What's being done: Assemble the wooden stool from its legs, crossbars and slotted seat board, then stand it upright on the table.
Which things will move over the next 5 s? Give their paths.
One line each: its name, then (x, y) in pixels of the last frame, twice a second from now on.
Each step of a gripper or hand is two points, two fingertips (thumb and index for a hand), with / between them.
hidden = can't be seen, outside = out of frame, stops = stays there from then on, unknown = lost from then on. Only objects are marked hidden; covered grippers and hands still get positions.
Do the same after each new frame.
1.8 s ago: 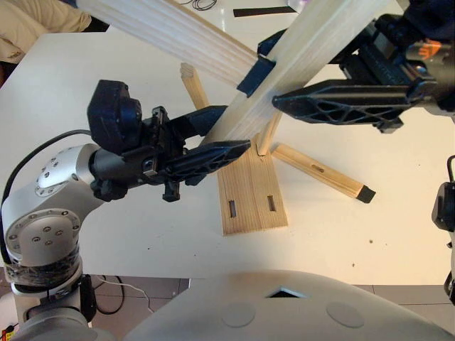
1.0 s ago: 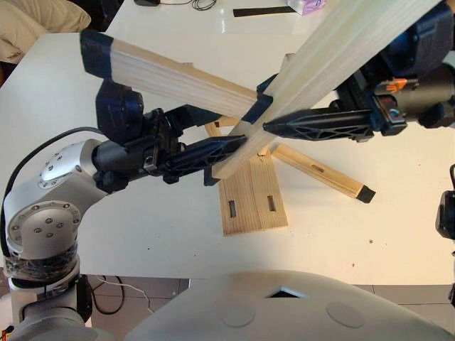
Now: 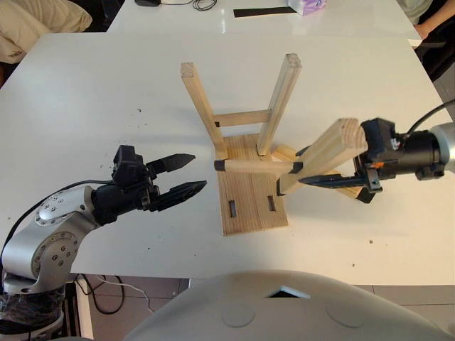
slotted wooden seat board: (250, 182) (250, 182) (252, 179) (254, 179) (253, 182) (253, 185) (255, 183) (253, 184) (242, 183) (237, 180) (233, 181)
wooden leg: (207, 114) (207, 114) (207, 115) (208, 116) (208, 116) (210, 117) (210, 116) (208, 118) (191, 119) (188, 116) (183, 118)
wooden leg: (278, 107) (278, 107) (277, 104) (277, 103) (279, 107) (282, 110) (281, 108) (280, 109) (262, 106) (256, 106) (252, 107)
wooden crossbar: (242, 118) (242, 118) (242, 117) (242, 117) (244, 119) (246, 121) (245, 119) (244, 121) (227, 121) (223, 118) (218, 119)
wooden leg: (318, 158) (306, 180) (316, 180) (321, 170) (321, 180) (320, 184) (320, 185) (314, 185) (299, 183) (284, 170) (282, 180)
wooden crossbar: (257, 167) (248, 188) (258, 189) (267, 178) (263, 190) (261, 195) (261, 196) (258, 199) (246, 198) (236, 184) (232, 194)
left gripper: (196, 157)/(207, 183) (181, 148)/(193, 171) (178, 143)/(189, 166) (176, 144)/(188, 166) (176, 144)/(188, 166) (177, 148)/(189, 169) (179, 147)/(191, 169) (182, 148)/(194, 170) (188, 148)/(199, 171) (196, 147)/(206, 171) (192, 145)/(203, 168)
right gripper: (296, 154)/(299, 180) (284, 175)/(287, 200) (292, 174)/(296, 199) (300, 166)/(304, 190) (297, 174)/(301, 200) (295, 179)/(301, 205) (295, 179)/(301, 204) (289, 180)/(297, 204) (276, 179)/(284, 202) (266, 169)/(271, 189) (262, 177)/(267, 198)
human hand on the right: (415, 28)/(419, 40) (415, 28)/(419, 40) (415, 28)/(419, 40) (415, 28)/(419, 40) (415, 28)/(419, 40) (415, 28)/(419, 40) (415, 28)/(419, 40) (413, 28)/(417, 40) (410, 29)/(414, 41) (407, 34)/(411, 45) (406, 35)/(411, 46)

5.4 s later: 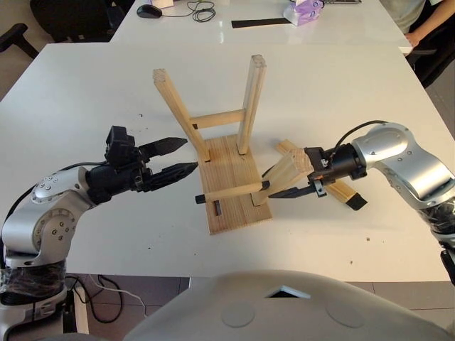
slotted wooden seat board: (233, 181) (235, 172) (236, 164) stops
wooden leg: (183, 118) (191, 106) (198, 94) stops
wooden leg: (251, 107) (258, 99) (265, 91) stops
wooden crossbar: (218, 119) (225, 110) (232, 101) stops
wooden leg: (282, 178) (281, 171) (281, 163) stops
wooden crossbar: (232, 192) (232, 181) (233, 171) stops
wooden leg: (321, 175) (322, 174) (323, 174) (323, 174) (336, 121) (352, 54) (324, 10) (274, 24) (246, 34) (236, 32) (170, 17)
left gripper: (188, 141)/(198, 164) (150, 123)/(165, 144) (112, 104)/(132, 123) (108, 87)/(133, 100) (131, 55)/(156, 63) (158, 21)/(184, 24) (225, 0)/(245, 16) (249, 0)/(270, 26) (271, 7)/(283, 45) (260, 3)/(272, 32) (171, 0)/(188, 9)
right gripper: (262, 176)/(268, 197) (301, 168)/(299, 193) (341, 161)/(331, 188) (343, 168)/(328, 190) (351, 131)/(337, 151) (363, 81)/(350, 101) (342, 40)/(332, 67) (310, 53)/(305, 89) (297, 71)/(294, 106) (292, 67)/(290, 107) (331, 72)/(325, 107)
human hand on the right: (406, 36)/(411, 47) (410, 32)/(415, 44) (414, 29)/(419, 41) (415, 28)/(419, 40) (415, 28)/(419, 40) (415, 28)/(419, 40) outside outside (416, 28)/(420, 40) stops

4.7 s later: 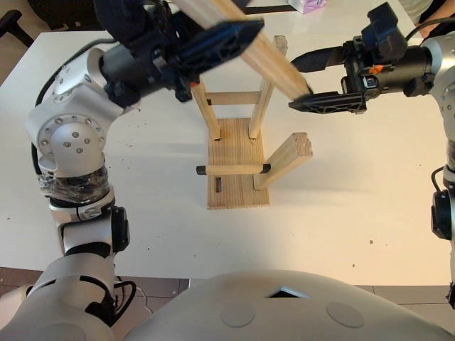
slotted wooden seat board: (237, 162) (237, 162) (237, 162) (237, 162) (237, 162) (237, 162) (236, 163) (235, 164) (232, 166) (231, 165) (243, 145)
wooden leg: (199, 92) (199, 92) (199, 92) (199, 92) (199, 92) (199, 92) (198, 93) (196, 94) (191, 96) (192, 94) (198, 82)
wooden leg: (267, 90) (267, 90) (267, 90) (267, 90) (267, 90) (267, 90) (266, 90) (265, 91) (259, 92) (260, 92) (261, 71)
wooden crossbar: (233, 99) (233, 99) (233, 99) (233, 99) (233, 99) (233, 99) (232, 100) (231, 100) (225, 102) (227, 101) (230, 83)
wooden leg: (281, 162) (281, 162) (281, 162) (281, 162) (281, 162) (281, 162) (280, 163) (280, 165) (276, 166) (279, 165) (293, 131)
wooden crossbar: (233, 169) (233, 169) (233, 169) (233, 169) (233, 169) (233, 169) (232, 170) (232, 172) (227, 173) (230, 171) (251, 143)
wooden leg: (235, 30) (127, 9) (119, 119) (167, 165) (173, 174) (169, 175) (170, 174) (170, 173) (172, 173) (181, 169) (210, 148)
left gripper: (252, 0)/(264, 23) (117, 0)/(136, 0) (143, 104)/(154, 126) (183, 149)/(193, 169) (191, 158)/(198, 180) (191, 161)/(196, 185) (193, 161)/(195, 185) (194, 161)/(195, 185) (196, 162)/(196, 185) (203, 161)/(203, 184) (224, 139)/(230, 158)
right gripper: (290, 64)/(289, 105) (359, 78)/(350, 109) (375, 93)/(363, 121) (363, 89)/(354, 117) (356, 91)/(348, 119) (353, 105)/(346, 134) (351, 108)/(342, 137) (348, 112)/(339, 140) (346, 114)/(336, 143) (341, 112)/(330, 141) (330, 8)/(296, 34)

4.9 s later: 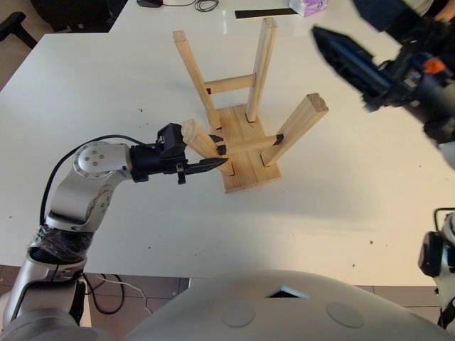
slotted wooden seat board: (242, 146) (244, 142) (245, 140) (246, 138) (245, 135) (245, 135) (245, 135) (243, 137) (239, 141) (236, 144) (239, 144)
wooden leg: (198, 82) (198, 80) (199, 79) (201, 76) (198, 73) (198, 73) (198, 73) (195, 75) (189, 80) (184, 85) (186, 85)
wooden leg: (261, 72) (259, 66) (258, 65) (260, 64) (257, 60) (257, 60) (257, 60) (254, 61) (248, 64) (243, 67) (247, 67)
wooden crossbar: (230, 84) (229, 79) (229, 79) (232, 76) (228, 73) (228, 73) (228, 73) (226, 75) (220, 79) (215, 83) (218, 83)
wooden leg: (292, 132) (295, 123) (296, 120) (296, 118) (294, 114) (294, 114) (294, 114) (293, 115) (291, 118) (289, 120) (287, 124)
wooden crossbar: (250, 144) (255, 137) (255, 136) (257, 135) (256, 131) (256, 131) (256, 131) (255, 132) (254, 136) (253, 140) (249, 144)
wooden leg: (208, 149) (216, 143) (219, 140) (221, 138) (219, 135) (219, 135) (219, 135) (219, 137) (218, 143) (217, 148) (210, 151)
left gripper: (223, 140)/(229, 159) (230, 134)/(236, 153) (232, 131)/(238, 150) (232, 131)/(239, 150) (210, 156)/(221, 176) (209, 136)/(226, 162) (207, 127)/(227, 153) (211, 131)/(229, 154) (221, 136)/(236, 161) (231, 140)/(242, 167) (226, 137)/(238, 164)
right gripper: (350, 0)/(313, 27) (243, 59)/(221, 79) (240, 105)/(225, 119) outside (390, 31)/(365, 43) (367, 62)/(341, 77) (357, 81)/(330, 97) (356, 80)/(330, 99) (349, 74)/(326, 99) (340, 69)/(319, 98) (309, 70)/(283, 92)

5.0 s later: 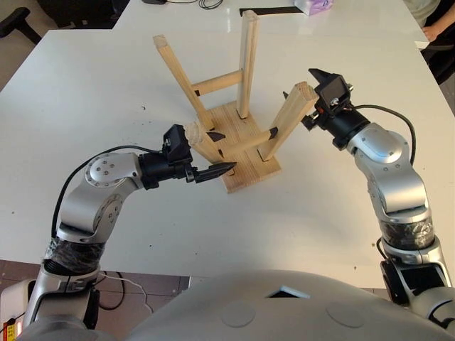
slotted wooden seat board: (238, 144) (244, 145) (242, 153) (240, 154) (237, 162) (230, 166) (226, 168) (224, 169) (230, 170) (232, 172) (232, 174)
wooden leg: (186, 85) (191, 87) (191, 92) (191, 94) (191, 100) (187, 102) (185, 102) (183, 102) (189, 103) (190, 106) (189, 109)
wooden leg: (247, 67) (253, 65) (253, 75) (256, 79) (275, 96) (278, 105) (275, 109) (273, 109) (280, 111) stops
wooden crossbar: (218, 83) (224, 83) (223, 92) (219, 97) (200, 124) (186, 134) (180, 133) (178, 133) (185, 136) (187, 139) (187, 143)
wooden leg: (287, 124) (295, 124) (297, 134) (295, 138) (294, 155) (283, 166) (274, 170) (272, 170) (281, 172) (285, 174) (287, 177)
wooden crossbar: (248, 143) (255, 145) (258, 153) (260, 151) (274, 140) (274, 138) (269, 141) (266, 141) (274, 143) (276, 145) (277, 147)
wooden leg: (210, 151) (216, 154) (221, 160) (214, 160) (187, 160) (164, 158) (157, 158) (155, 159) (163, 161) (167, 165) (168, 170)
left gripper: (225, 136)/(237, 163) (233, 148)/(242, 175) (219, 147)/(228, 177) (208, 145)/(219, 178) (247, 161)/(254, 197) (246, 168)/(255, 206) (200, 191)/(210, 221) (151, 168)/(173, 186) (171, 173)/(188, 192) (170, 175)/(186, 194) (159, 173)/(178, 191)
right gripper: (309, 70)/(283, 92) (311, 80)/(289, 104) (334, 129)/(317, 150) (308, 168)/(299, 191) (305, 156)/(291, 175) (309, 150)/(294, 168) (321, 157)/(304, 175) (313, 168)/(298, 187) (300, 177)/(285, 196) (301, 176)/(285, 196) (306, 173)/(290, 193)
human hand on the right: (422, 30)/(427, 42) (419, 28)/(424, 40) (417, 28)/(422, 39) (415, 28)/(420, 39) (416, 28)/(421, 40) (415, 28)/(420, 40) (415, 29)/(419, 41) (412, 28)/(416, 40) (415, 29)/(420, 41) stops

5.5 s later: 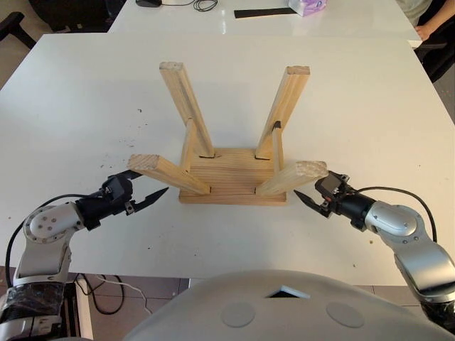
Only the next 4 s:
slotted wooden seat board: (232, 175) (239, 182) (246, 188) (243, 199) (234, 207) (234, 207) (240, 206) stops
wooden leg: (188, 112) (195, 120) (201, 128) (209, 164) (212, 164) (212, 164) (216, 164) stops
wooden leg: (282, 114) (279, 118) (276, 122) (276, 160) (279, 172) stops
wooden crossbar: (188, 147) (192, 138) (196, 128) (204, 150) (207, 149) stops
wooden leg: (289, 179) (292, 149) (295, 118) (285, 131) (291, 145) (291, 145) (296, 144) stops
wooden crossbar: (278, 149) (281, 137) (283, 125) hidden hidden hidden hidden hidden hidden
wooden leg: (170, 175) (178, 152) (187, 128) (195, 136) (199, 133) (199, 133) (204, 133) stops
left gripper: (148, 170)/(169, 188) (159, 177)/(174, 197) (170, 184)/(180, 206) (163, 179)/(169, 204) (152, 166)/(160, 188) (168, 186)/(180, 208) (177, 184)/(185, 208) (172, 190)/(177, 212) (183, 193)/(188, 215)
right gripper: (310, 170)/(294, 190) (320, 166)/(304, 187) (330, 161)/(315, 185) (331, 162)/(319, 190) (348, 166)/(333, 192) (307, 204)/(302, 224) (296, 209)/(289, 230) (293, 206)/(284, 227) (291, 206)/(283, 225)
human hand on the right: (416, 29)/(420, 41) (416, 29)/(420, 41) (416, 29)/(420, 41) (416, 29)/(420, 41) (415, 29)/(419, 41) (416, 31)/(414, 50) stops

